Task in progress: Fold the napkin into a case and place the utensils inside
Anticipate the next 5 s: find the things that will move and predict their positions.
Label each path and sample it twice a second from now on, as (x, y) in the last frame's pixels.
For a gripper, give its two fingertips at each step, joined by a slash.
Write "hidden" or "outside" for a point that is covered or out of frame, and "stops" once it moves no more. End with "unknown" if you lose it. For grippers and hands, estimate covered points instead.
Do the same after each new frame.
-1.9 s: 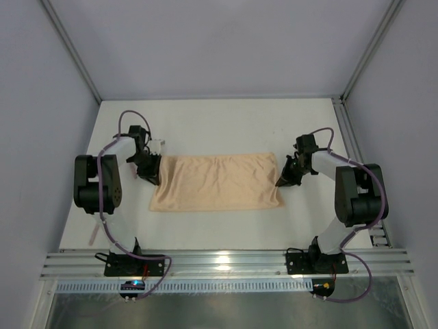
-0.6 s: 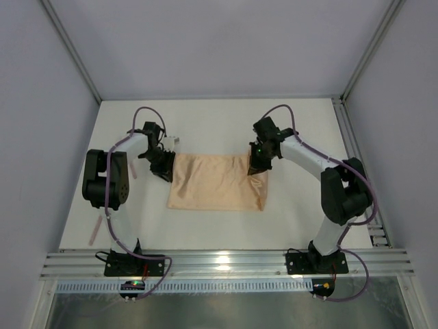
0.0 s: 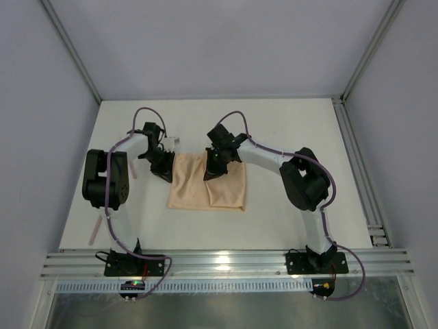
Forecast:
peach cloth napkin: (208, 182) (205, 182) (203, 182) (203, 182) (203, 182) (203, 182) (203, 182) (203, 182) (203, 183) (202, 184) (199, 189)
robot's left gripper: (171, 181)/(172, 182) (172, 182)/(173, 182) (173, 182)/(174, 182) (173, 182)/(174, 182) (170, 182)/(172, 182) (158, 174)/(165, 176) (164, 205)/(171, 210) (167, 208)/(171, 212) (170, 202)/(174, 204) (168, 209)/(169, 209) (163, 214)/(164, 215)
robot's right gripper: (205, 180)/(205, 180) (187, 183)/(187, 183) (178, 184)/(178, 184) (177, 185)/(177, 185) (169, 178)/(176, 180) (201, 186)/(207, 186) (227, 207)/(231, 207) (231, 211)/(234, 211) (233, 203)/(238, 203) (232, 206)/(232, 206) (232, 207)/(239, 208)

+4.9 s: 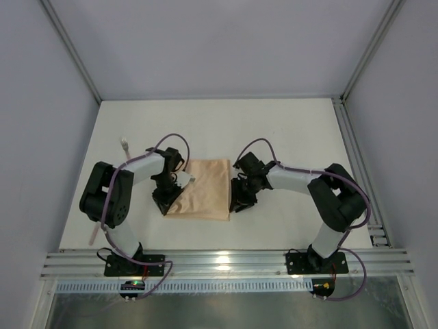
peach cloth napkin: (200, 189) (196, 192) (195, 192) (208, 196) (216, 197) (216, 197) (216, 198) (216, 198) stops
robot's left gripper: (164, 213)/(165, 214) (160, 214)/(161, 215) (159, 215)/(160, 216) (168, 181)/(174, 186) (169, 195)/(175, 198) (175, 203)/(176, 204) (172, 207)/(172, 207) (174, 200)/(178, 202) (173, 205)/(173, 205) stops
robot's right gripper: (231, 210)/(236, 211) (225, 168)/(232, 170) (225, 170)/(225, 171) (251, 185)/(251, 185) (258, 182)/(268, 186) (223, 212)/(223, 212) (221, 225)/(221, 225) (221, 226)/(221, 226) (216, 213)/(216, 213) (208, 153)/(215, 152) (209, 166)/(214, 165)

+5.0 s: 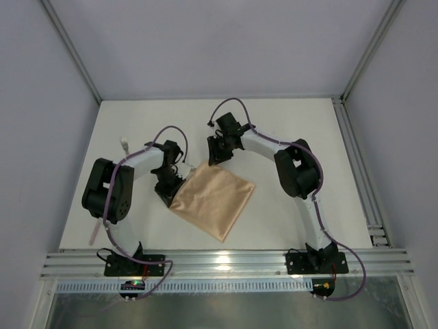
robot's right gripper: (209, 165)/(215, 164) (208, 165)/(209, 165) (207, 165)/(209, 164) (207, 162)/(208, 162) (206, 166)/(206, 166) (207, 182)/(207, 182) (216, 211)/(216, 211) (222, 227)/(222, 227) (221, 232)/(221, 232) (221, 234)/(221, 234) (222, 238)/(223, 234)

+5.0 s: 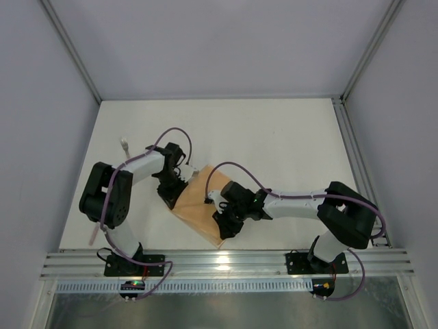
peach cloth napkin: (212, 205) (212, 205) (212, 205) (211, 205) (209, 197) (206, 186) (204, 179) stops
robot's left gripper: (172, 207)/(173, 208) (171, 207)/(172, 208) (170, 207)/(171, 208) (170, 207)/(171, 208) (169, 207)/(170, 207) (170, 190)/(171, 191) (168, 192)/(170, 193) stops
robot's right gripper: (222, 238)/(223, 234) (223, 230)/(226, 226) (242, 191)/(255, 191) (245, 198)/(254, 199) (245, 193)/(245, 193) (239, 164)/(243, 165) (236, 186)/(243, 186) (229, 203)/(235, 203) (226, 203)/(231, 204) (226, 202)/(231, 203) (227, 207)/(227, 207)

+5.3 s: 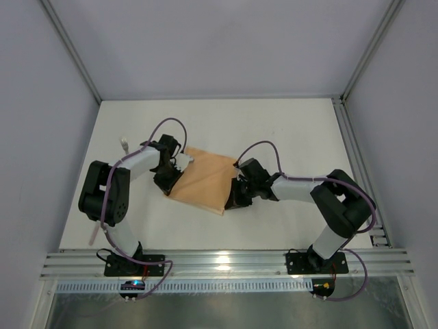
robot's left gripper: (167, 193)/(169, 194) (165, 193)/(167, 194) (165, 189)/(169, 192) (160, 182)/(167, 187) (179, 192)/(181, 208) (187, 190)/(187, 210) (190, 195)/(187, 212) (188, 197)/(187, 204) (185, 194)/(184, 199) (187, 191)/(184, 207) (202, 206)/(193, 226)
robot's right gripper: (226, 208)/(226, 208) (222, 209)/(222, 209) (222, 205)/(222, 205) (227, 191)/(238, 192) (236, 165)/(247, 169) (232, 161)/(242, 165) (233, 164)/(243, 168) (231, 162)/(240, 165) (230, 168)/(232, 169) (233, 174)/(233, 174) (233, 176)/(234, 176)

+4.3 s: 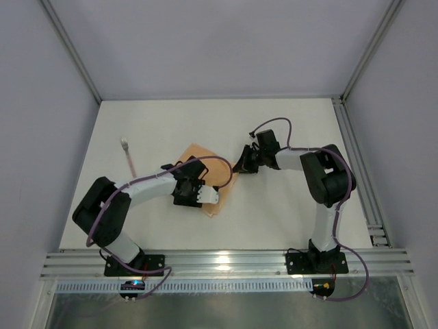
peach cloth napkin: (202, 180) (202, 181) (201, 181) (205, 177) (212, 172) (222, 166) (253, 162) (296, 170) (319, 172) (315, 174) (294, 171)
robot's left gripper: (185, 190)/(183, 202) (200, 204)/(191, 225) (209, 205)/(202, 222) (213, 211)/(212, 215) (215, 199)/(215, 199) (220, 179)/(220, 180) (251, 166)/(251, 166) (292, 179)/(292, 179) (317, 180)/(317, 180) (311, 173)/(311, 173) (284, 169)/(284, 169)
robot's right gripper: (232, 172)/(232, 172) (233, 176)/(233, 176) (233, 173)/(234, 174) (235, 175)/(235, 175) (241, 168)/(241, 168) (253, 152)/(253, 152) (283, 133)/(283, 133) (320, 140)/(320, 140) (338, 142)/(338, 142) (331, 141)/(331, 141) (297, 136)/(298, 136)

